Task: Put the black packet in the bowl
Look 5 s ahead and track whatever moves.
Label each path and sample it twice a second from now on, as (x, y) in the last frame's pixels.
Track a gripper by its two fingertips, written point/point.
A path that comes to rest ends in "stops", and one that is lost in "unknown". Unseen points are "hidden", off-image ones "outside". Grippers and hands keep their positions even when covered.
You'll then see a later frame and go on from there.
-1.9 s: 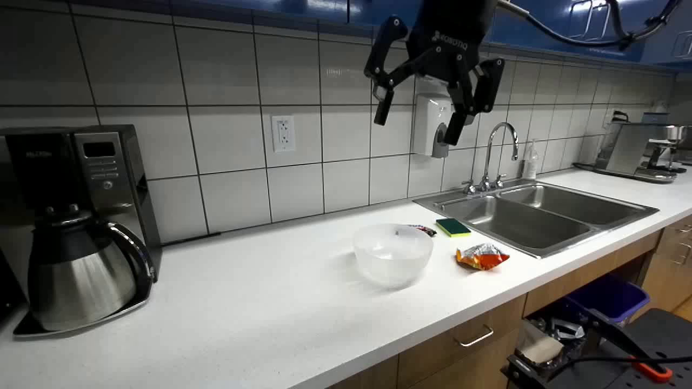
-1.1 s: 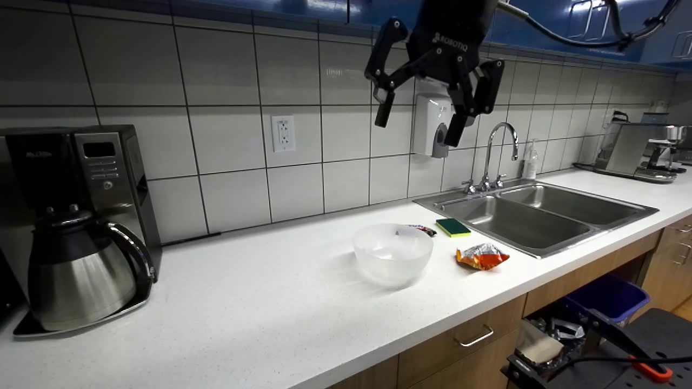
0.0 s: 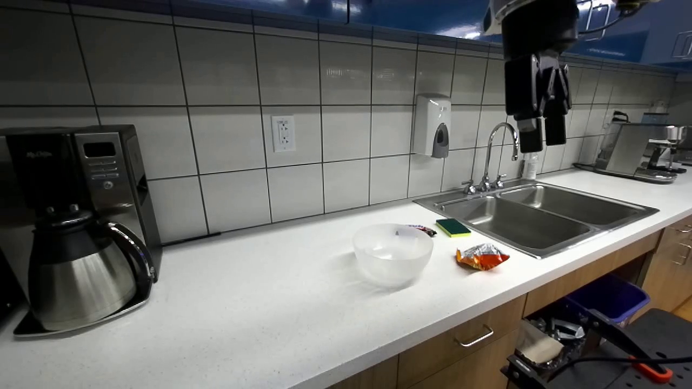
gripper: (551, 144)/(533, 151) (555, 141)/(546, 151) (541, 153)/(537, 163) (520, 151)/(518, 160) (510, 152)/(507, 161) (510, 153)/(507, 161) (500, 163)/(498, 174) (490, 170)/(495, 182) (475, 179)/(482, 192) (459, 183)/(465, 196) (446, 187)/(449, 200)

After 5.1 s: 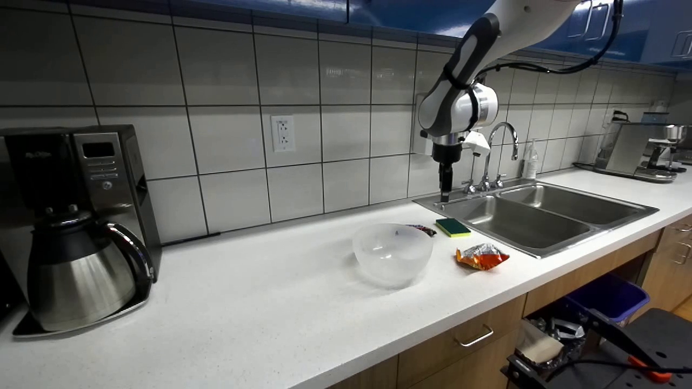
black snack packet: (415, 230) (415, 230) (415, 230) (415, 230) (415, 230) (415, 230) (415, 230) (415, 230) (415, 228) (415, 223) (414, 214)
gripper: (443, 189)/(446, 202) (435, 199)/(438, 212) (430, 208)/(434, 220) (427, 213)/(430, 225) (424, 218)/(427, 230) (423, 221)/(426, 232) (423, 224)/(426, 235) (423, 229)/(425, 234) (424, 228)/(425, 231) (423, 223)/(423, 225) (424, 214)/(425, 217)

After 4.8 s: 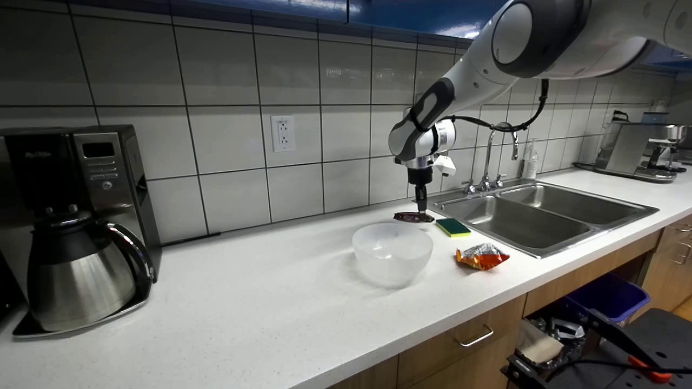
black snack packet: (414, 217) (414, 209) (412, 204) (408, 205) (403, 214) (398, 224) (394, 233) (394, 245) (394, 257) (394, 267) (394, 267)
gripper: (423, 217)/(423, 220) (424, 209)/(425, 212) (422, 203)/(423, 206) (417, 203)/(419, 206) (415, 208)/(417, 211) (408, 219)/(411, 222) (403, 229)/(406, 233) (405, 239)/(409, 243) (400, 232)/(413, 245) (400, 220)/(415, 235) (407, 208)/(413, 224)

